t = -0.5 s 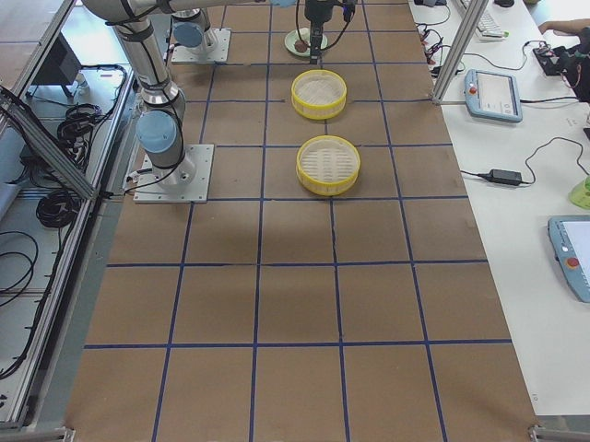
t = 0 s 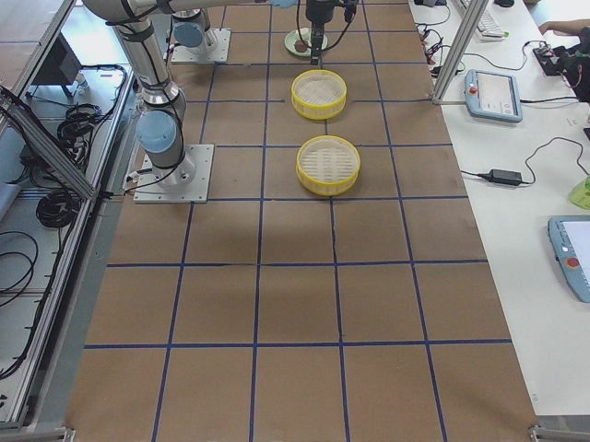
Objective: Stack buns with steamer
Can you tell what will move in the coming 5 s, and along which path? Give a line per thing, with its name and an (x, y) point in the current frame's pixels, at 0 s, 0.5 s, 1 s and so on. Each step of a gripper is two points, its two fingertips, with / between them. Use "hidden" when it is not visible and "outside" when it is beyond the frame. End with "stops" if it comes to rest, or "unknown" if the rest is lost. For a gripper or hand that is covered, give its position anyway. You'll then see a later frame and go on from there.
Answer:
yellow steamer tray: (328, 166) (328, 166) (328, 166) (328, 166) (328, 166) (329, 165) (334, 157) (335, 135) (335, 112) (330, 98) (322, 87)
right gripper: (315, 64)/(315, 61) (328, 112)/(329, 108) (340, 158)/(341, 153) (339, 181)/(339, 174) (338, 192)/(338, 186) (337, 190)/(337, 185) (341, 180)/(341, 176) (341, 156)/(341, 153) (341, 132)/(341, 129) (334, 117)/(334, 113) (325, 104)/(325, 100)
left gripper: outside outside (308, 25)/(308, 21) (307, 32)/(308, 27) (308, 32)/(309, 27) (310, 25)/(310, 21) (315, 34)/(315, 30) (319, 38)/(319, 34) (323, 42)/(323, 39) (318, 41)/(318, 37) (311, 39)/(311, 34)

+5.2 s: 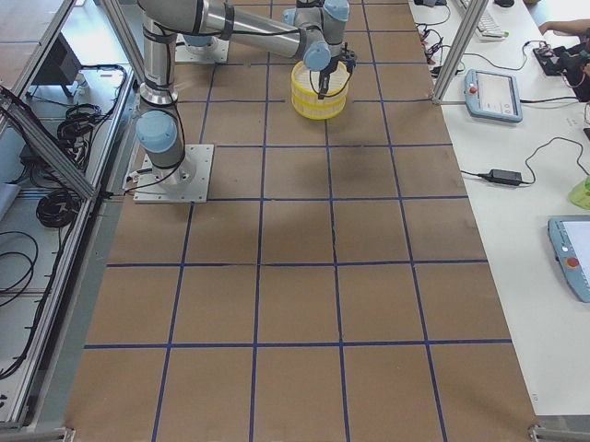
brown bun: hidden hidden hidden hidden hidden (326, 67) (309, 69) (303, 70) stops
right gripper: (321, 99)/(321, 95) (321, 99)/(321, 94) (321, 101)/(321, 94) (319, 92)/(320, 85) (318, 80)/(318, 74) (316, 69)/(317, 64) stops

